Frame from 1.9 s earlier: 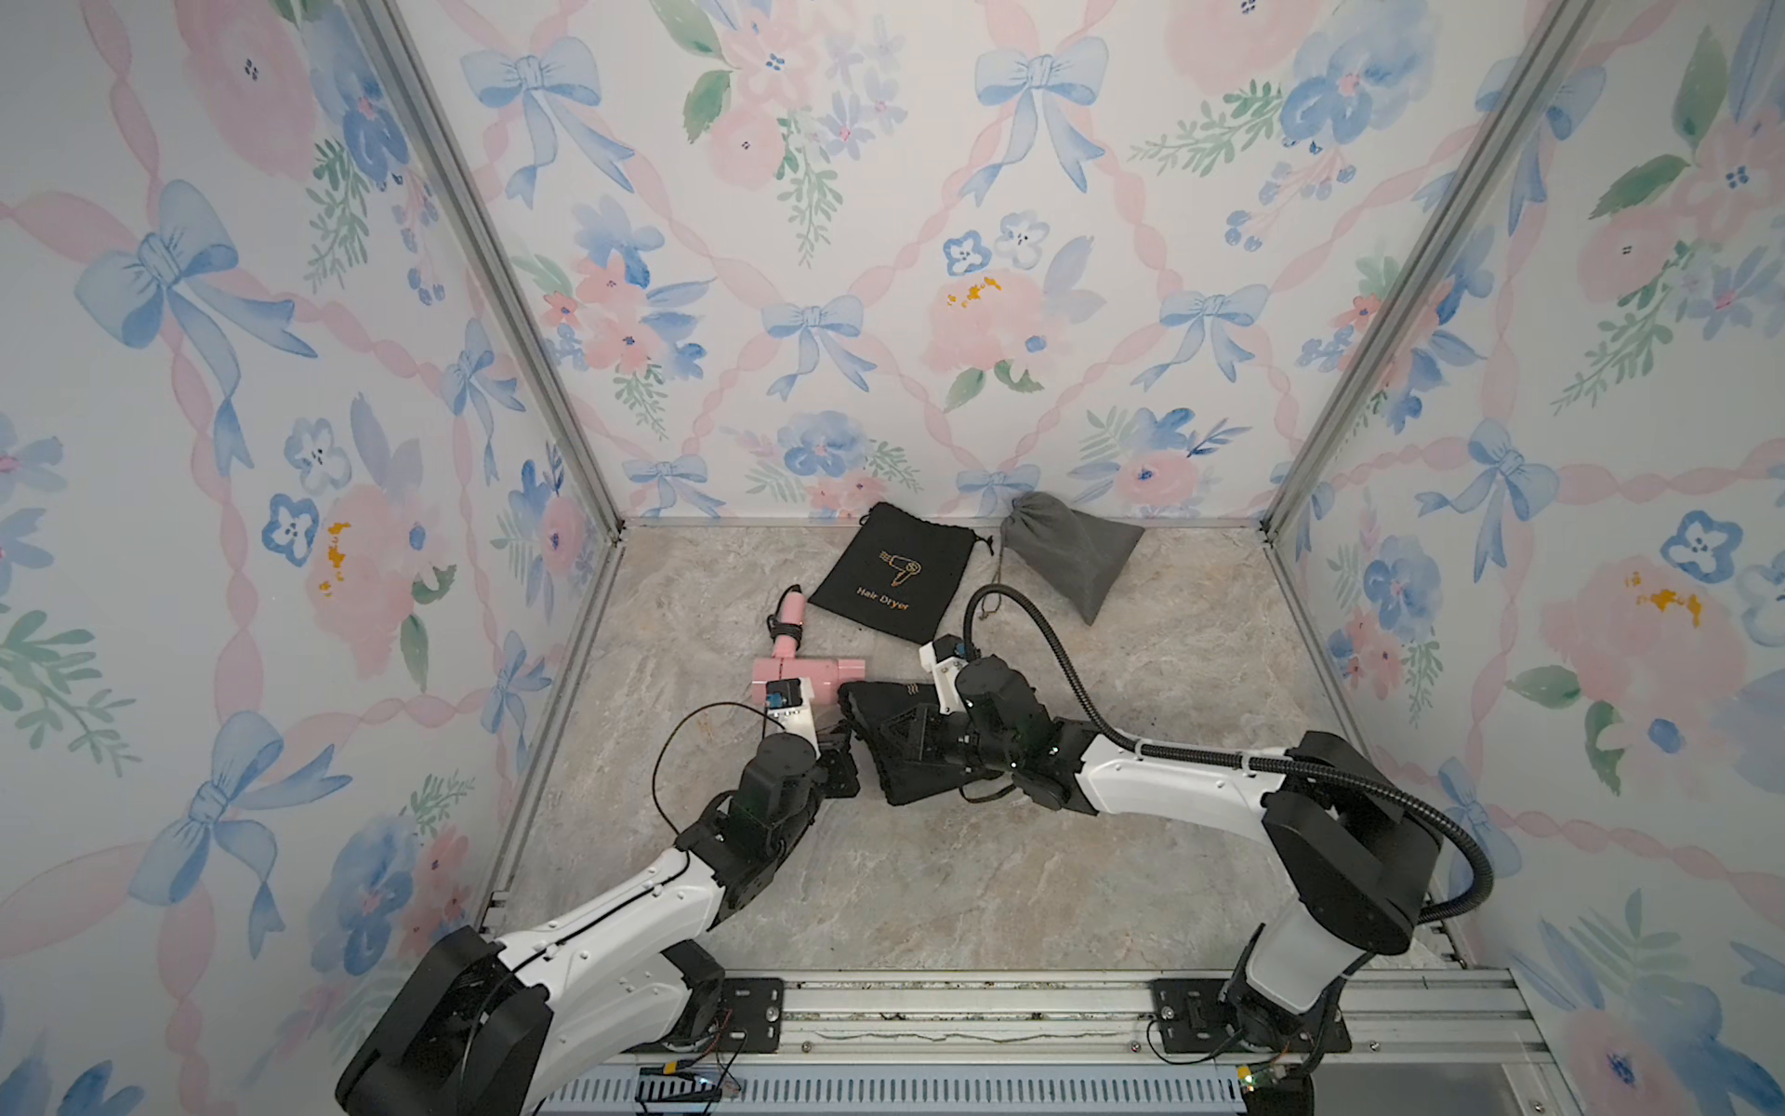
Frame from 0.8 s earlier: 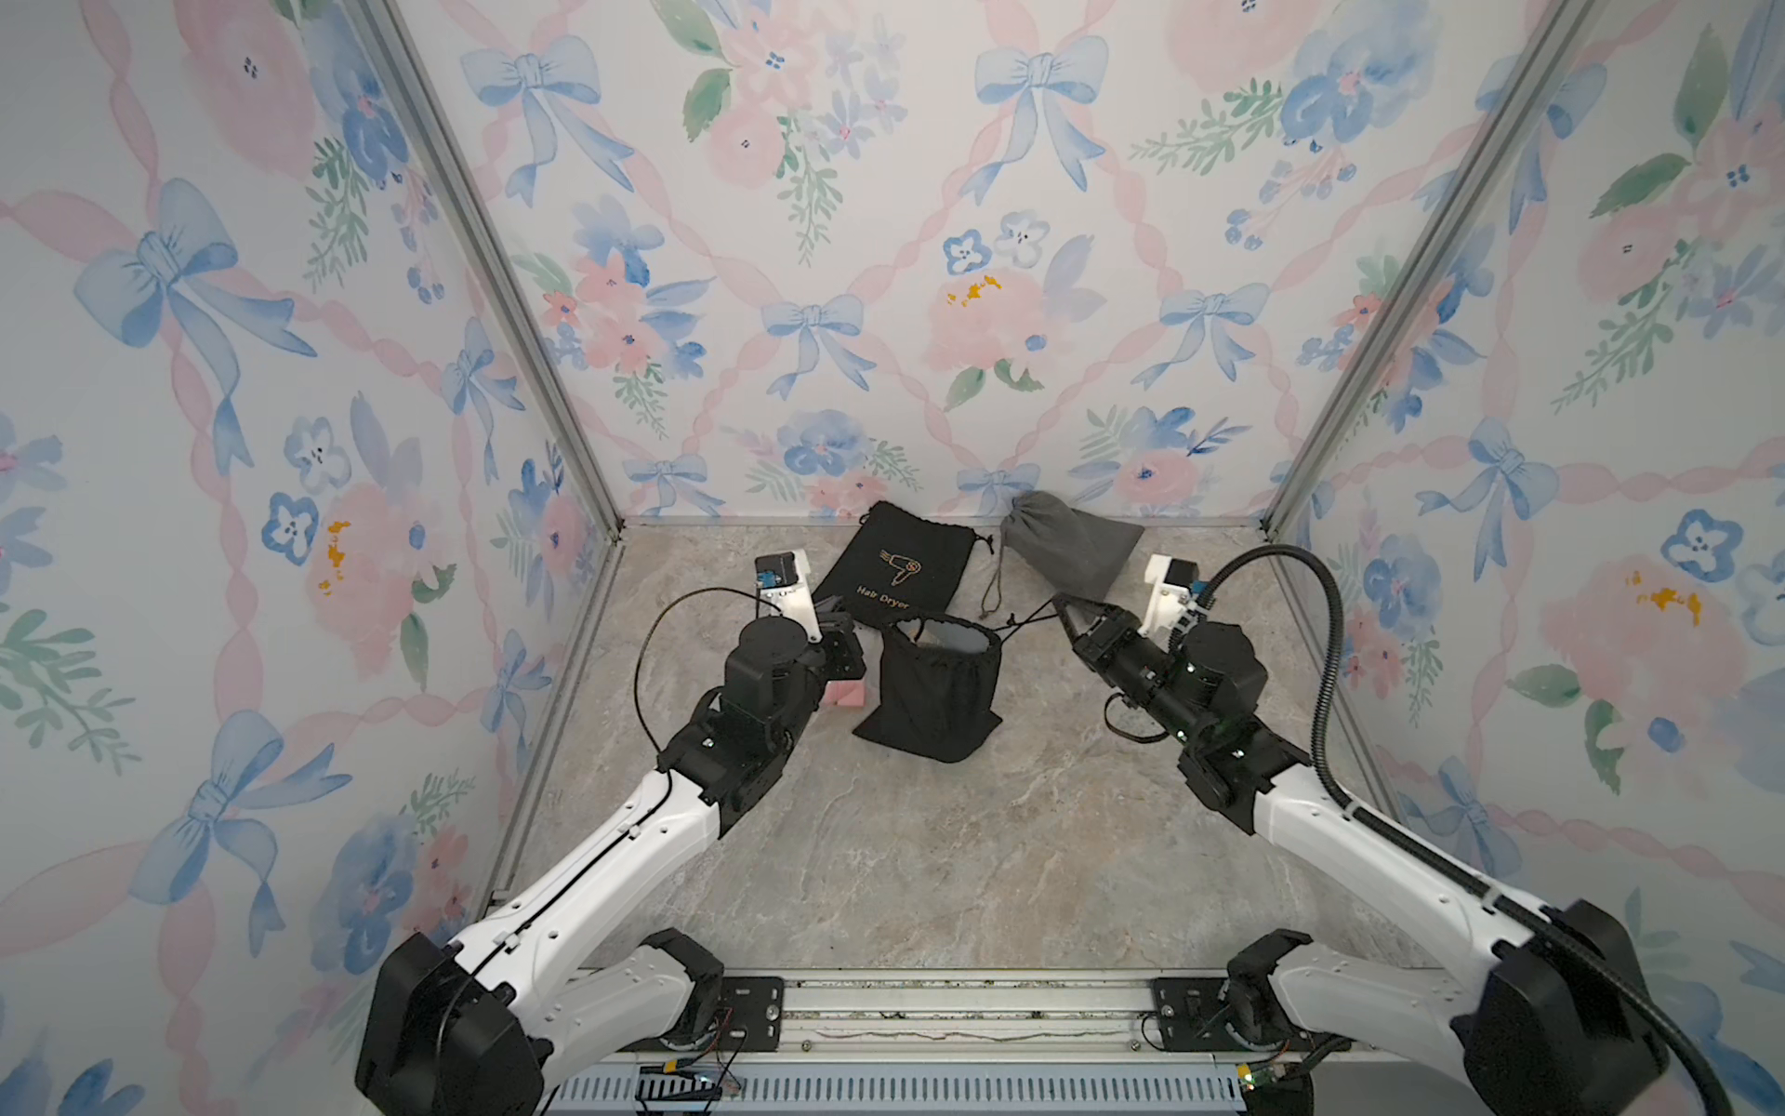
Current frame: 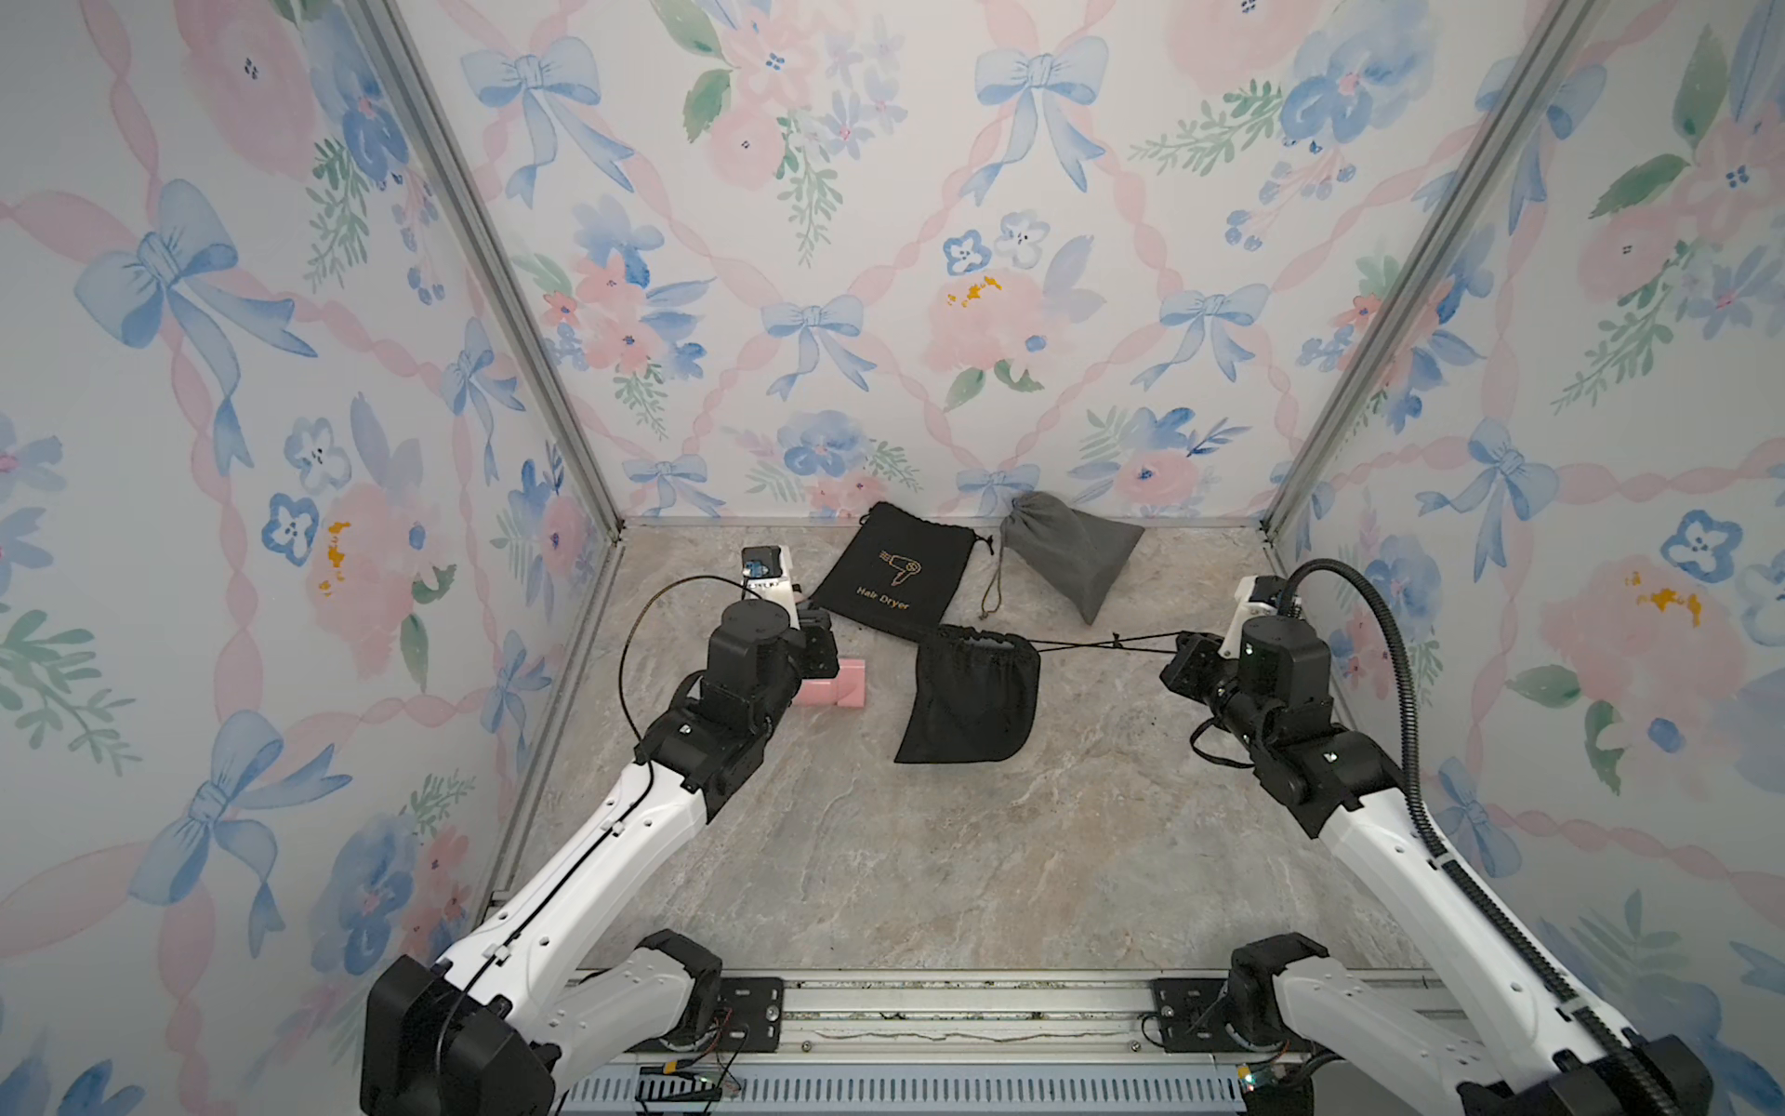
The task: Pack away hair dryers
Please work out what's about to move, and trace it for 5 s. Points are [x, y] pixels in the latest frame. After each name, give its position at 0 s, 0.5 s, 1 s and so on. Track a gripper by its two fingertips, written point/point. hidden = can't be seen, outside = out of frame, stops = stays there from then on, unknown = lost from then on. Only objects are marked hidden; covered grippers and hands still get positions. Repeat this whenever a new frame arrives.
plain black drawstring bag: [971, 697] [985, 686] [1028, 677] [1063, 667] [1064, 653] [1065, 639] stops
robot's left gripper: [811, 603]/[814, 603] [785, 606]/[787, 606] [837, 605]/[840, 605] [877, 570]/[879, 570] [907, 545]/[909, 545] [931, 535]/[943, 535] [917, 528]/[973, 532] [812, 569]/[874, 563] [753, 614]/[811, 592] [725, 639]/[778, 607] [706, 679]/[753, 636]
robot's right gripper: [1185, 636]/[1186, 637] [1229, 635]/[1230, 636] [1262, 624]/[1264, 624] [1284, 579]/[1286, 580] [1260, 551]/[1261, 552] [1239, 547]/[1240, 547] [1207, 508]/[1256, 531] [1054, 531]/[1107, 536] [889, 614]/[930, 618] [828, 617]/[865, 623] [807, 668]/[842, 672]

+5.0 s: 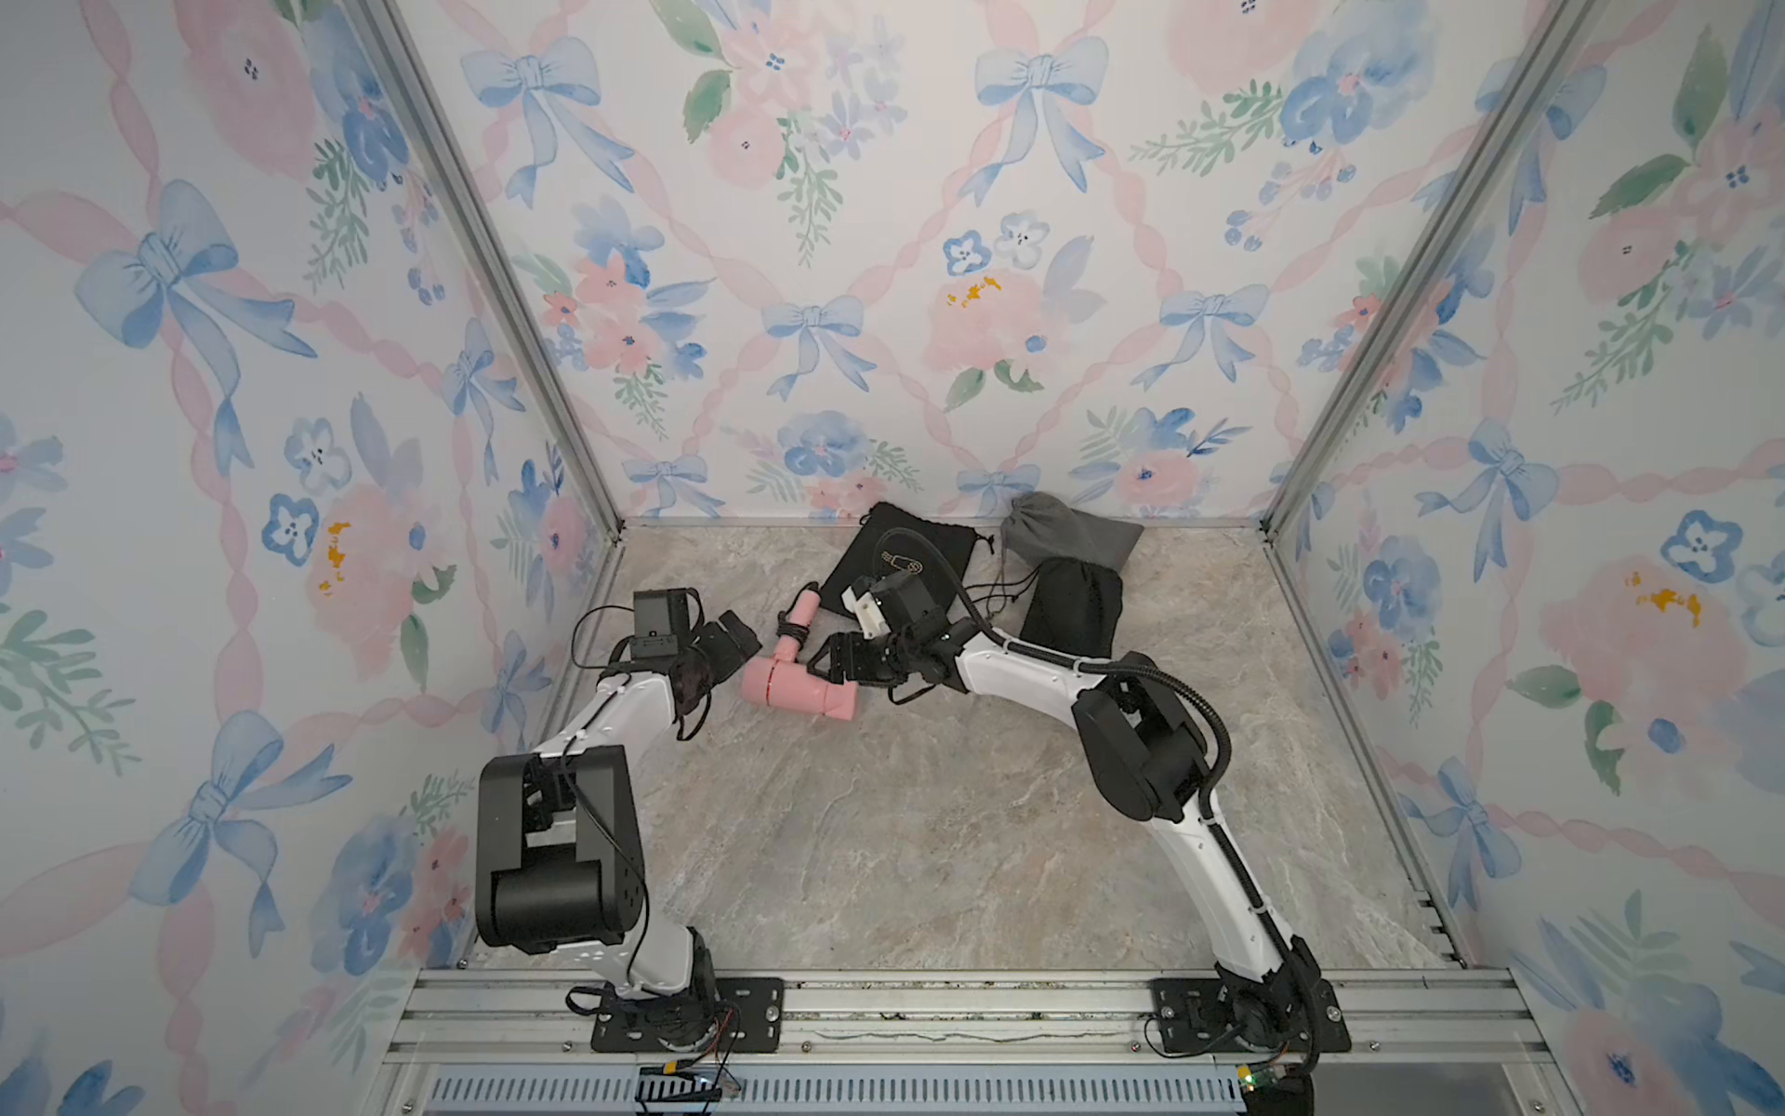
pink hair dryer: [798, 670] [784, 675] [792, 675] [800, 675] [809, 675] [820, 672] [820, 672] [820, 672] [820, 669] [820, 666] [837, 661]
robot's left gripper: [706, 679]/[753, 636] [691, 679]/[735, 632] [693, 689]/[736, 642] [727, 689]/[773, 646] [768, 634]/[813, 598] [773, 631]/[819, 599] [759, 631]/[807, 600] [756, 628]/[804, 597] stops
robot's right gripper: [807, 668]/[842, 672] [783, 735]/[818, 735] [802, 740]/[839, 726] [901, 661]/[936, 637] [914, 677]/[946, 645] [878, 683]/[907, 649] [849, 679]/[879, 649] [849, 688]/[880, 659] [850, 696]/[881, 668] [849, 699]/[881, 672] [850, 693]/[869, 677]

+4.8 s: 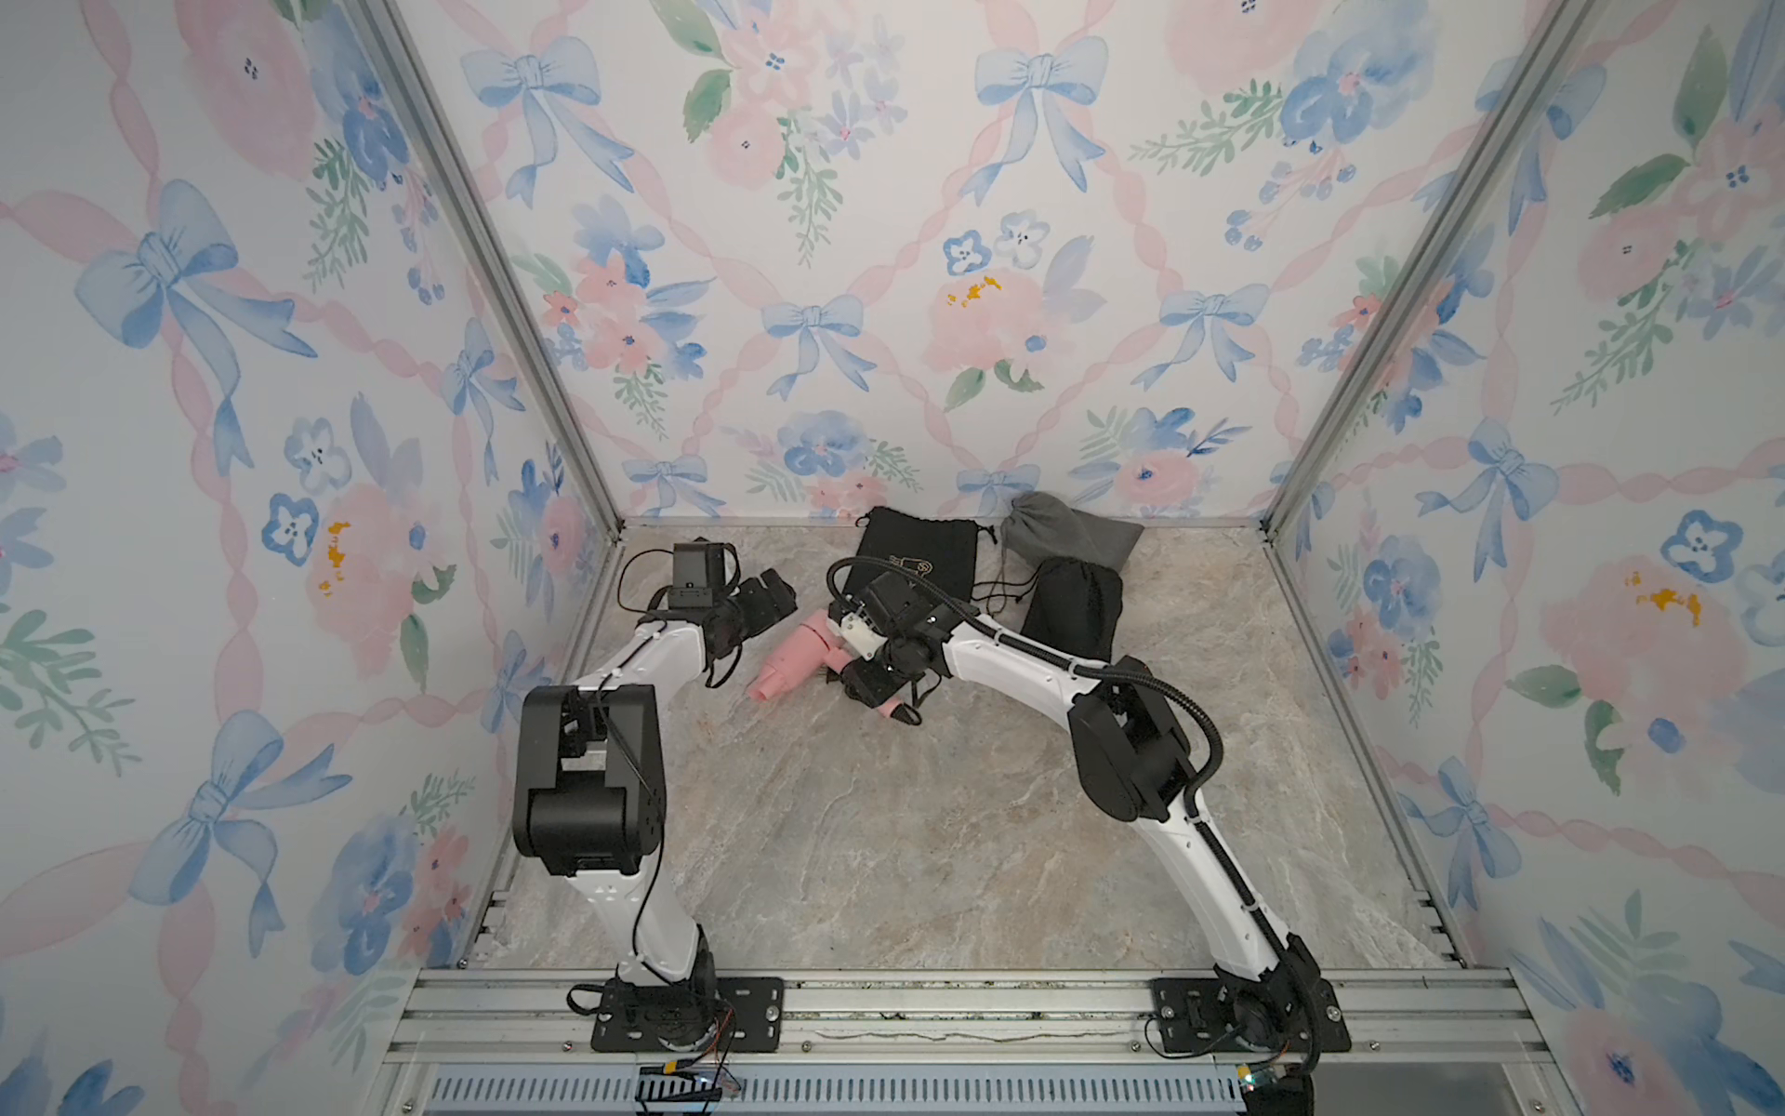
pink hair dryer: [820, 664] [870, 654] [920, 644] [962, 628] [982, 628] [977, 623] [977, 603] [978, 580] [982, 560] stops
robot's left gripper: [745, 626]/[793, 594] [744, 609]/[791, 577] [827, 572]/[872, 567] [921, 548]/[951, 572] [949, 567]/[973, 590] [969, 583]/[991, 604] [971, 581]/[989, 598] [973, 560]/[993, 575] [982, 519]/[1012, 532] stops
robot's right gripper: [849, 692]/[869, 675] [884, 714]/[903, 697] [961, 680]/[980, 656] [1010, 658]/[1031, 631] [1031, 655]/[1052, 627] [1028, 647]/[1048, 617] [1021, 640]/[1040, 608] [1017, 621]/[1040, 592] [1005, 574]/[1036, 562] [997, 556]/[1026, 558] [995, 554]/[1024, 557]

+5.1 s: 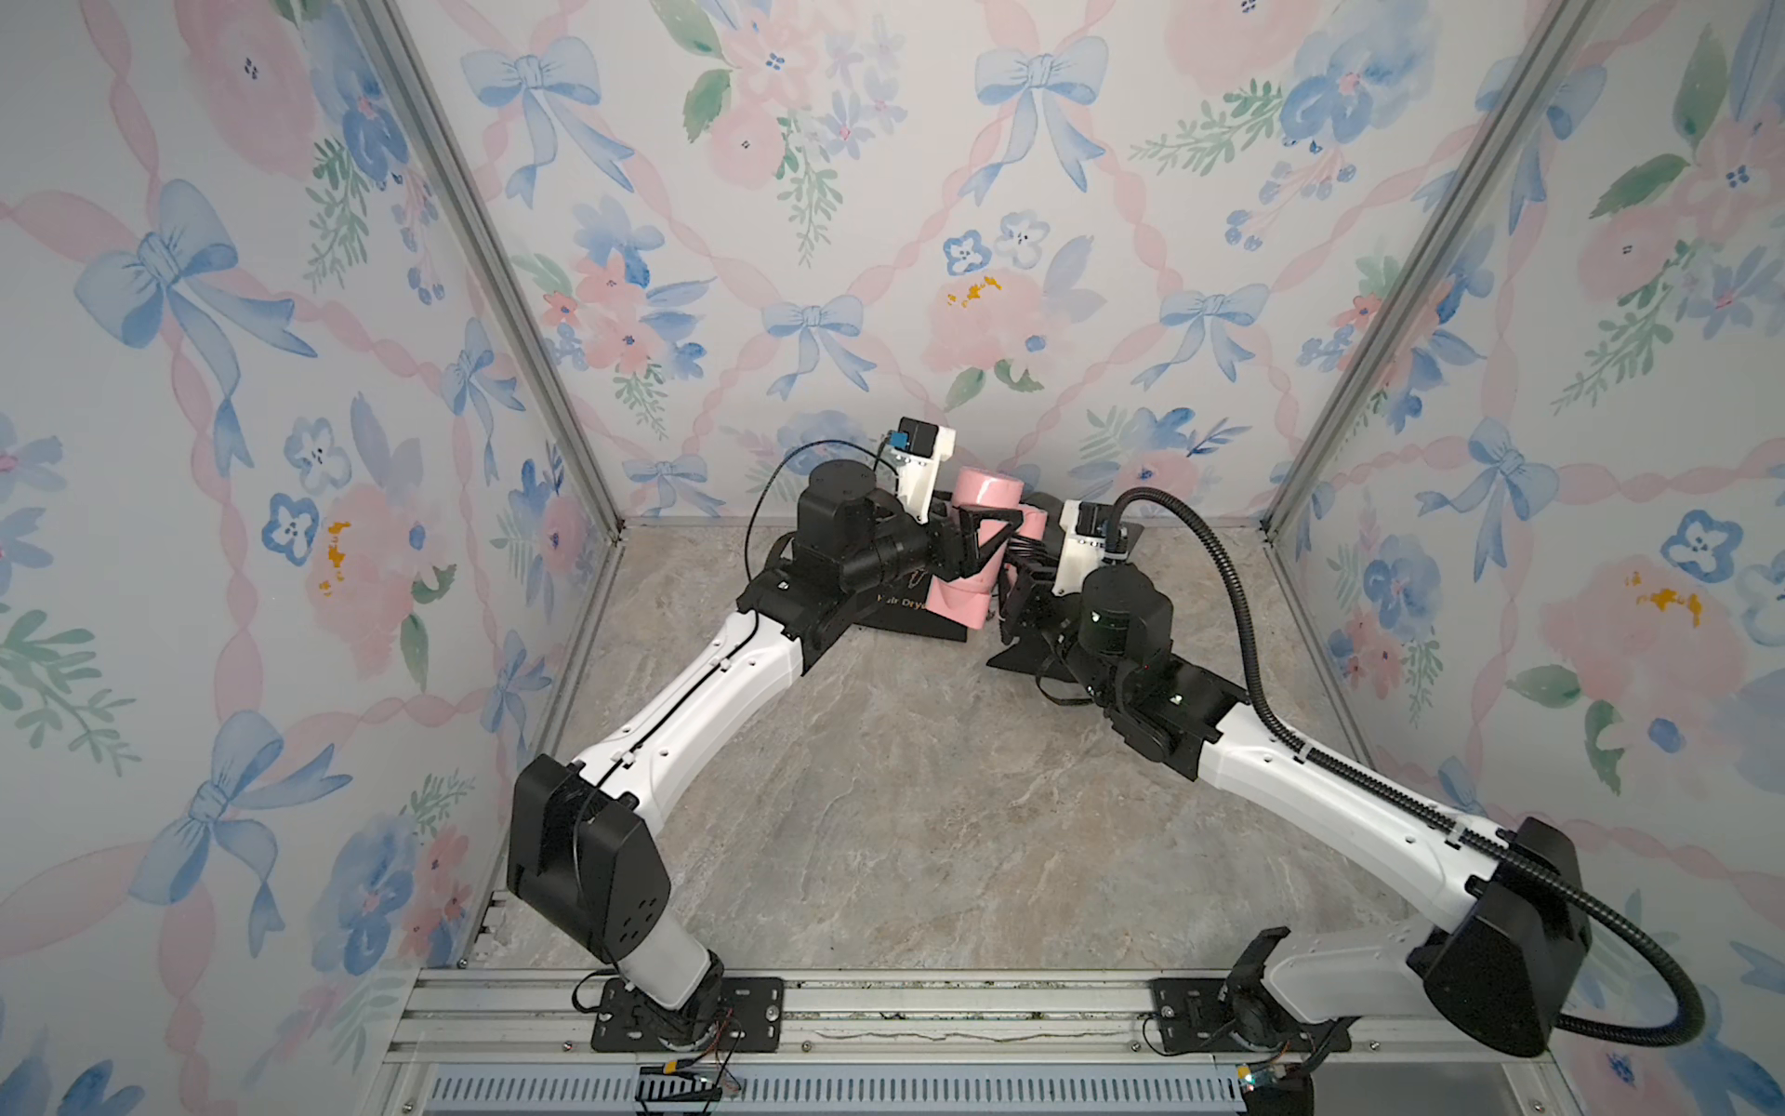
pink hair dryer: [990, 552] [993, 558] [994, 564] [996, 571] [1001, 577] [996, 572] [1001, 574] [1014, 573] [1026, 572] [1026, 564] [1063, 566]
robot's left gripper: [987, 508]/[1022, 522] [990, 511]/[1025, 526] [987, 517]/[1022, 530] [991, 529]/[1025, 542] [1000, 534]/[1033, 547] [996, 529]/[1030, 541] [999, 529]/[1032, 541] [1012, 518]/[1042, 530] [1028, 523]/[1057, 537] [1026, 514]/[1056, 529] [950, 490]/[1002, 503]
robot's right gripper: [995, 554]/[1024, 556] [1000, 563]/[1044, 561] [1000, 591]/[1043, 586] [1051, 611]/[1092, 610] [1025, 628]/[1063, 629] [1006, 630]/[1045, 629] [1064, 647]/[1107, 643] [1042, 617]/[1068, 599] [1040, 587]/[1055, 570] [1046, 572]/[1051, 563] [1082, 574]/[1096, 572]

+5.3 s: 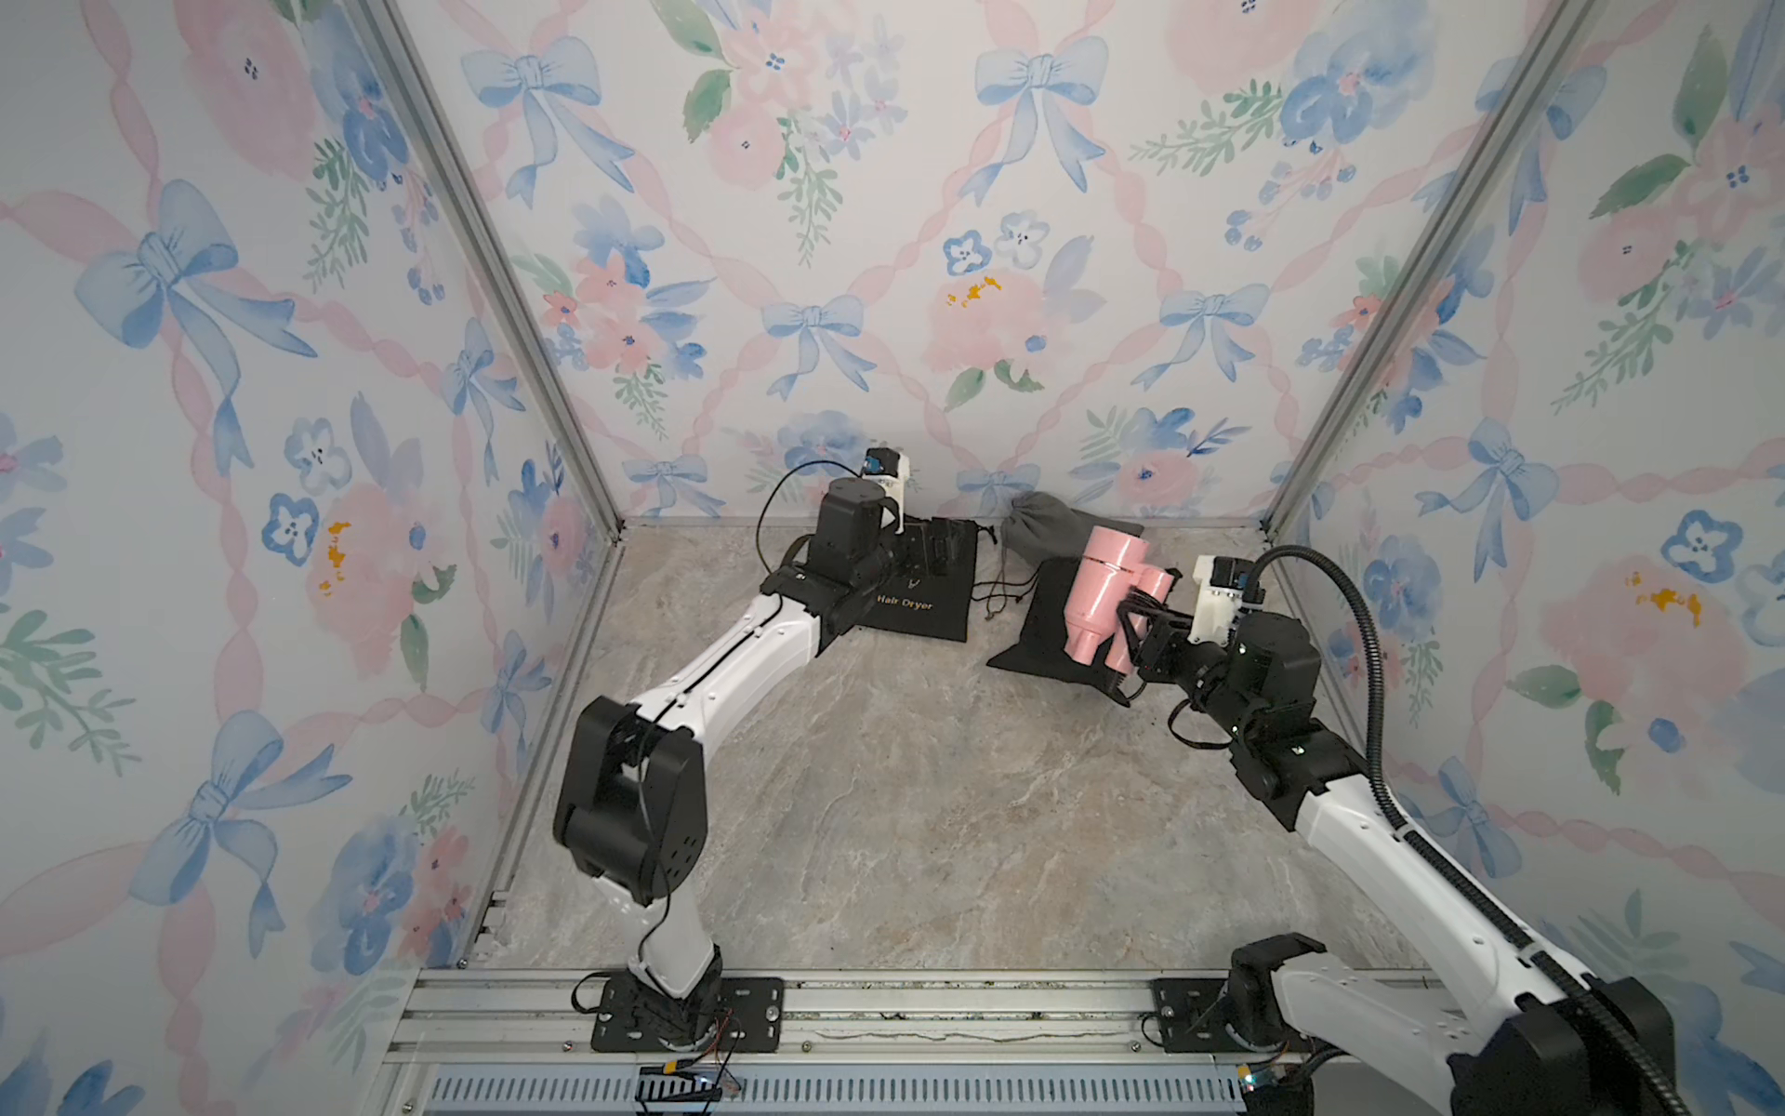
black bag with gold print: [909, 572] [909, 572] [907, 573] [904, 574] [870, 627] [854, 659] [845, 678] stops
pink hair dryer: [1116, 600] [1140, 615] [1141, 617] [1138, 617] [1131, 612] [1124, 622] [1121, 631] [1128, 634] [1136, 637] stops
robot's left gripper: [904, 528]/[963, 530] [921, 598]/[973, 609] [925, 606]/[972, 619] [946, 620]/[952, 622] [885, 676]/[887, 676] [745, 698]/[797, 694] [858, 652]/[909, 646] [894, 657]/[939, 650] [926, 658]/[929, 658] [880, 700]/[910, 714] [866, 683]/[907, 698]
robot's right gripper: [1125, 605]/[1149, 609] [1153, 619]/[1179, 624] [1150, 621]/[1175, 625] [1147, 621]/[1172, 625] [1143, 618]/[1167, 621] [1124, 626]/[1148, 627] [1133, 635]/[1158, 637] [1138, 636]/[1162, 637] [1145, 641]/[1169, 643] stops

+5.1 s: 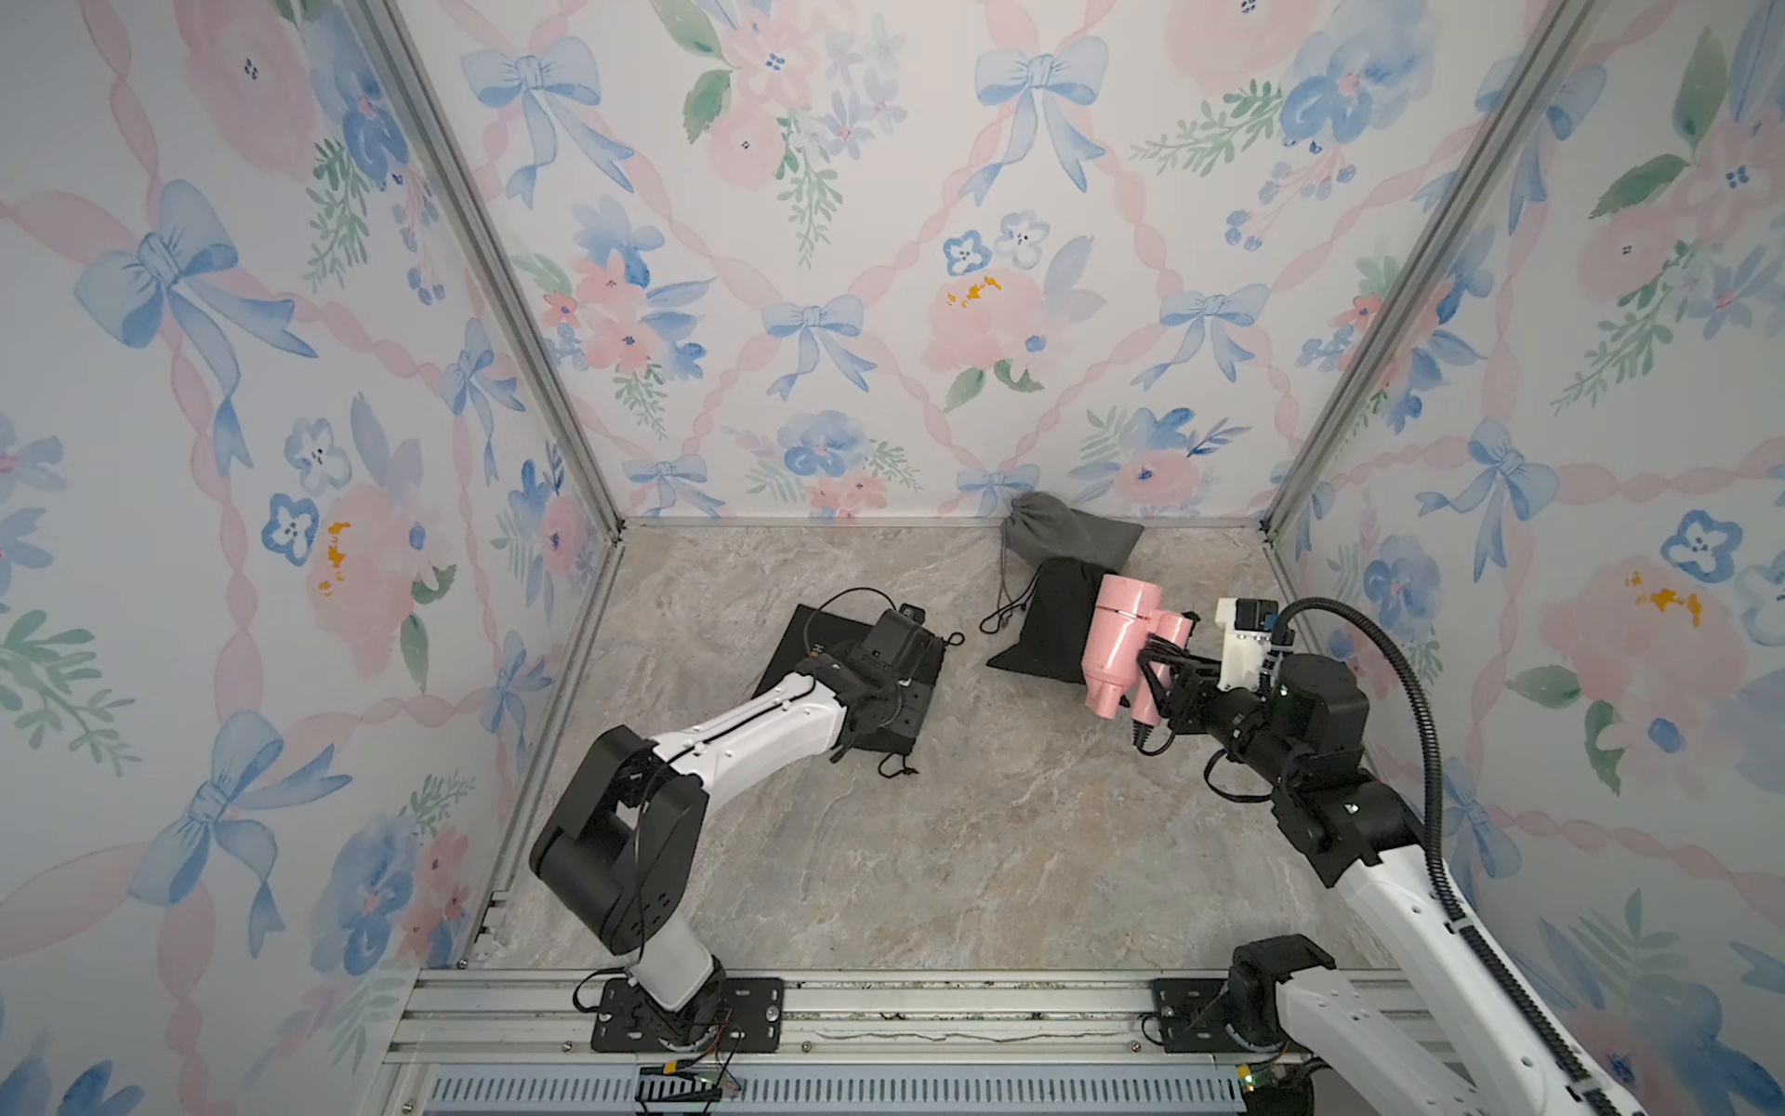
pink hair dryer: [1135, 650] [1132, 670] [1086, 695] [1040, 721] [986, 740] [937, 747] [922, 752] [917, 752] [915, 734] [926, 725] [920, 742]
robot's left gripper: [876, 690]/[918, 704] [892, 700]/[929, 713] [896, 704]/[898, 705] [879, 655]/[881, 656] [867, 678]/[868, 678] [870, 671]/[872, 672] [882, 677]/[884, 677] [912, 684]/[914, 685] [918, 679]/[920, 680] [899, 695]/[901, 696] [906, 682]/[908, 683]
robot's right gripper: [1144, 654]/[1168, 656] [1142, 673]/[1165, 674] [1132, 685]/[1155, 685] [1078, 712]/[1100, 708] [987, 738]/[1008, 730] [940, 741]/[959, 733] [927, 744]/[945, 737] [919, 751]/[938, 743] [919, 719]/[935, 715] [924, 705]/[939, 706] [925, 728]/[942, 727]

